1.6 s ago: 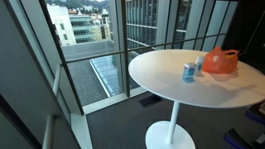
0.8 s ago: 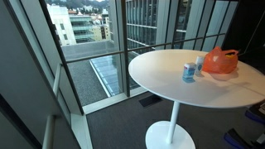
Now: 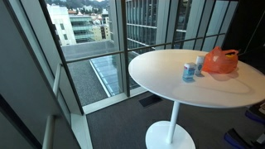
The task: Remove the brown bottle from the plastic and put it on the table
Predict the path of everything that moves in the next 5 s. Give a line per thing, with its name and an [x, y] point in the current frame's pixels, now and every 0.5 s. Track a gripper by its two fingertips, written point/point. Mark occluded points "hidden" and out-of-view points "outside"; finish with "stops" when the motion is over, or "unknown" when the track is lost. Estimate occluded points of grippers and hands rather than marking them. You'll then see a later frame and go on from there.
brown bottle with yellow label: [226, 62] [226, 62] [226, 62] [226, 62] [226, 62] [226, 62] [226, 62] [226, 62] [227, 62] [227, 60] [229, 53]
black robot gripper: outside outside [249, 21]/[260, 22] [246, 25]/[258, 27] [238, 37]/[251, 39] [233, 48]/[244, 50] [227, 53]/[238, 55] [224, 56]/[234, 59] [225, 57]/[232, 59] [226, 54]/[232, 55] [227, 47]/[234, 48]

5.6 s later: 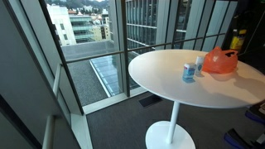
brown bottle with yellow label: [237, 42] [239, 52] [241, 61] [242, 69] stops
black robot gripper: [235, 35]/[242, 36] [238, 35]/[247, 37] [240, 35]/[251, 37] [245, 35]/[256, 37] [247, 40]/[261, 43] [244, 48]/[258, 52] [242, 56]/[256, 61] [241, 61]/[255, 66] [240, 65]/[254, 70] [239, 66]/[253, 72] [238, 66]/[253, 72]

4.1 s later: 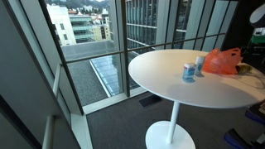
brown bottle with yellow label: [242, 69] [243, 69] [243, 69] [244, 70] [242, 70] [241, 67] [246, 60] [251, 53] [248, 51] [239, 53] [232, 56]
black robot gripper: [239, 65]/[254, 71] [239, 66]/[253, 72] [238, 67]/[253, 72] [237, 67]/[251, 73] [239, 68]/[247, 72] [240, 65]/[248, 69] [243, 58]/[252, 61] [247, 51]/[256, 54] [243, 49]/[253, 51] [233, 52]/[243, 51] [225, 56]/[235, 54]

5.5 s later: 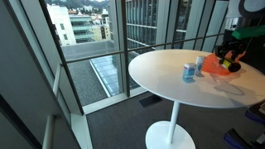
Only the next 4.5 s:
brown bottle with yellow label: [230, 64] [230, 66] [227, 70] [223, 74] [220, 78] [217, 83] stops
black robot gripper: [221, 63]/[232, 61] [221, 66]/[232, 63] [217, 69]/[228, 67] [214, 73]/[224, 70] [210, 77]/[220, 74] [208, 81]/[217, 78] [204, 80]/[219, 76] [210, 66]/[225, 63] [216, 52]/[232, 49] [221, 41]/[237, 39]

